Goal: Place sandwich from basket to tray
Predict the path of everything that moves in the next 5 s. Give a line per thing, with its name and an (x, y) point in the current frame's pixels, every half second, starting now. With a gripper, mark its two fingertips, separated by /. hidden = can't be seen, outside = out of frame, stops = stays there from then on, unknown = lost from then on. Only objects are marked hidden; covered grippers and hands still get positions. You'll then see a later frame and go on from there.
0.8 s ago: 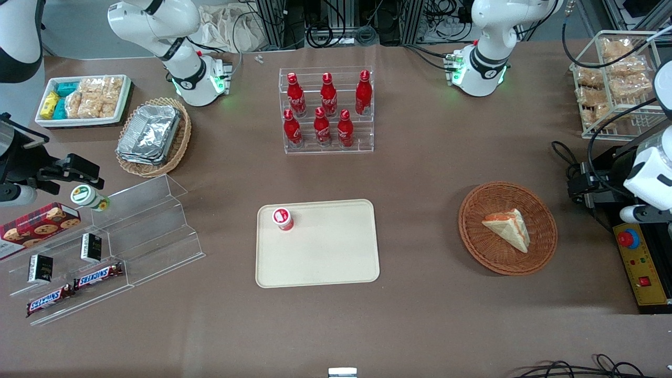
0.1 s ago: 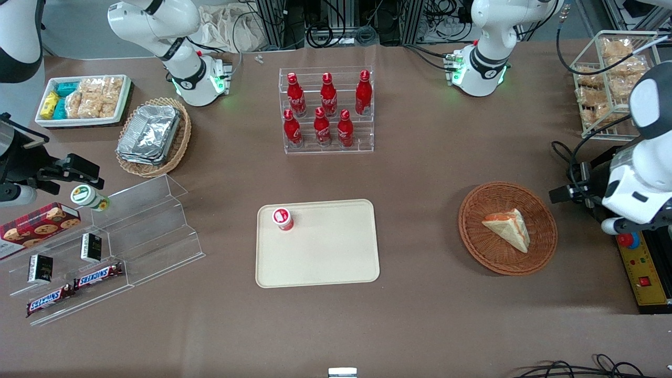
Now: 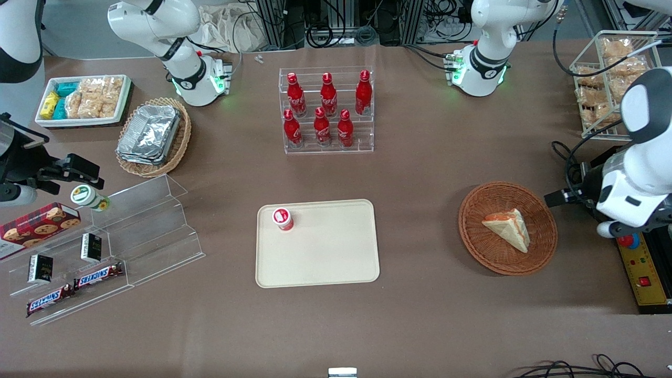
triangular sandwich: (508, 228) (508, 228) (508, 228) (508, 228) (508, 228) (513, 230) (537, 224) (518, 215) (450, 214) (375, 224) (372, 225)
gripper: (547, 206)/(583, 196) (524, 227)/(548, 209) (511, 233)/(531, 213) (505, 232)/(524, 213) (500, 232)/(514, 217) (504, 235)/(511, 228) (535, 223)/(539, 218) (534, 212)/(540, 207) (443, 207)/(449, 205) (367, 213)/(373, 212) (362, 216)/(367, 216)

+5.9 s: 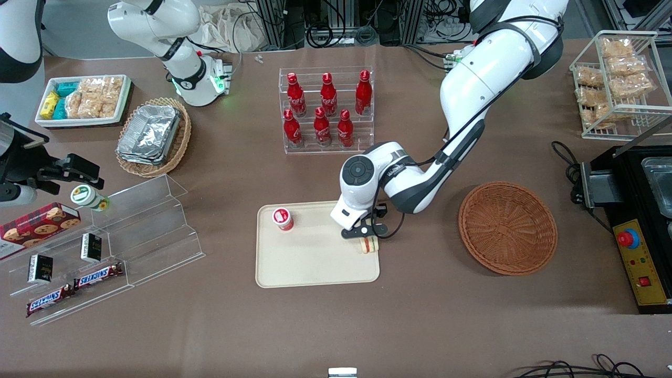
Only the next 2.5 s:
gripper: (358, 223)/(370, 221) (349, 218)/(361, 217) (341, 222)/(368, 219) (379, 233)/(411, 222) (455, 222)/(490, 210) (522, 188)/(561, 184)

